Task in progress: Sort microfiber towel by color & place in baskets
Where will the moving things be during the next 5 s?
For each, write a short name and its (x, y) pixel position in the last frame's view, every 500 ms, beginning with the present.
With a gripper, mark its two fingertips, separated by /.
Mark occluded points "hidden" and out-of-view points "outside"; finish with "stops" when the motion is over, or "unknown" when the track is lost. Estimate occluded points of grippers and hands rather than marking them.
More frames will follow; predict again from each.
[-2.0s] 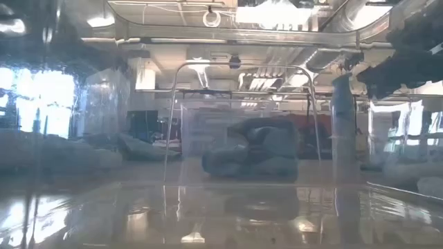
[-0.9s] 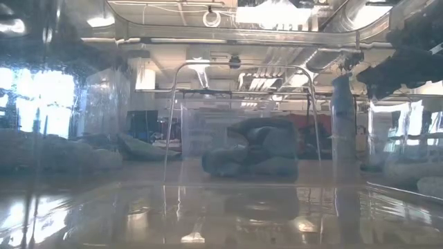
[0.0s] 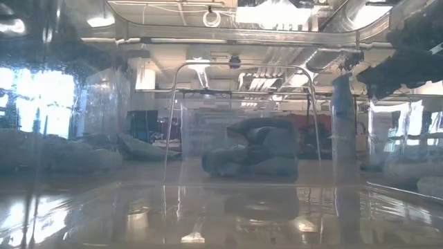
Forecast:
left gripper: (87, 77)/(97, 69) (87, 77)/(97, 69) (87, 77)/(97, 69) (87, 85)/(101, 78) (85, 108)/(113, 103) (57, 96)/(91, 89) (30, 96)/(68, 105) (11, 118)/(35, 100) (6, 134)/(36, 131) (9, 148)/(37, 145) (23, 150)/(41, 147)

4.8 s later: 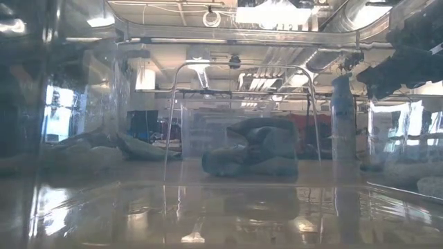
gray microfiber towel: (57, 156) (68, 144) (82, 124) (135, 40) (177, 27) (208, 57) (216, 101) (224, 127) (234, 147) stops
left gripper: (14, 159)/(33, 156) (41, 130)/(55, 128) (71, 94)/(81, 92) (114, 14)/(123, 12) outside (204, 29)/(212, 27) (211, 74)/(218, 72) (214, 90)/(220, 88) (193, 81)/(200, 79) (130, 76)/(144, 70) (89, 77)/(106, 69)

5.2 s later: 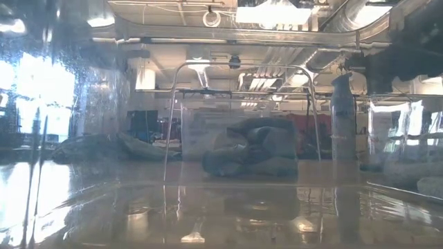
pale towel with teal trim: (374, 159) (374, 159) (374, 159) (374, 159) (374, 159) (374, 158) (370, 148) (355, 109) (323, 31) (269, 6) (261, 21)
right gripper: (353, 71)/(372, 94) (348, 64)/(374, 69) (364, 77)/(382, 94) (364, 107)/(392, 111) (354, 139)/(382, 139) (356, 153)/(373, 153) (359, 132)/(368, 132) (357, 93)/(365, 93) outside outside outside

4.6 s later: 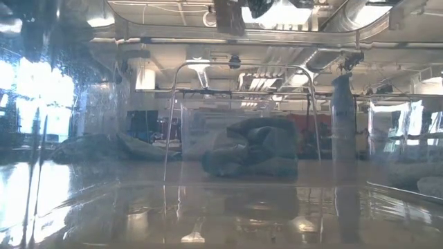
pale towel with teal trim: (258, 3) (261, 25) (265, 47) (272, 86) (280, 137) (284, 158) stops
left gripper: (83, 82)/(100, 73) (83, 82)/(100, 73) (83, 82)/(100, 73) (83, 82)/(100, 73) (83, 82)/(100, 73) (83, 82)/(100, 73) (83, 82)/(100, 73) (83, 82)/(100, 73) (83, 82)/(100, 73) (84, 82)/(102, 74) (90, 87)/(111, 79)

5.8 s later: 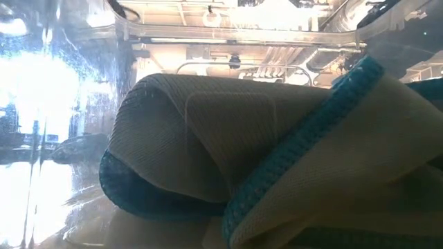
pale towel with teal trim: (93, 148) (93, 148) (93, 148) (93, 148) (97, 130) (123, 86) (149, 50) (189, 34) (243, 22) (298, 10) (237, 24)
left gripper: (100, 93)/(126, 86) (89, 123)/(121, 119) (87, 144)/(116, 142) (96, 144)/(104, 143) (97, 107)/(105, 106) (121, 45)/(129, 43) (147, 9)/(155, 8) outside outside outside outside

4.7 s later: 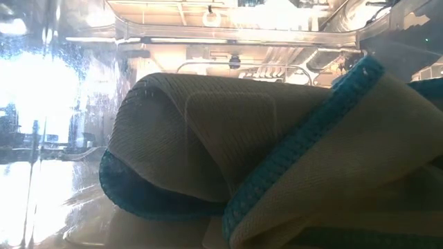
pale towel with teal trim: hidden (225, 31) (181, 61) (201, 68) stops

